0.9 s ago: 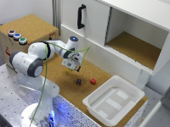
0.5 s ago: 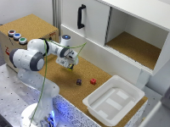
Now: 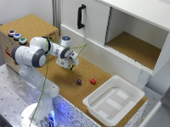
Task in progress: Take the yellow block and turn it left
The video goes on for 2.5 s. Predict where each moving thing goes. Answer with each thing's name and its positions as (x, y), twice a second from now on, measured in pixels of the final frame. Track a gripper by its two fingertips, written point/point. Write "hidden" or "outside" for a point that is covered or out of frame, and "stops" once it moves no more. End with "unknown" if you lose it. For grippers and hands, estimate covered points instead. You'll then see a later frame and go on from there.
yellow block: (70, 68) (70, 68) (70, 68) (69, 68) (67, 67) (66, 67)
gripper: (73, 66)/(66, 63) (75, 66)/(67, 63) (74, 67)/(69, 64) (73, 64)/(70, 64) (69, 64)/(65, 64) (68, 64)/(66, 65)

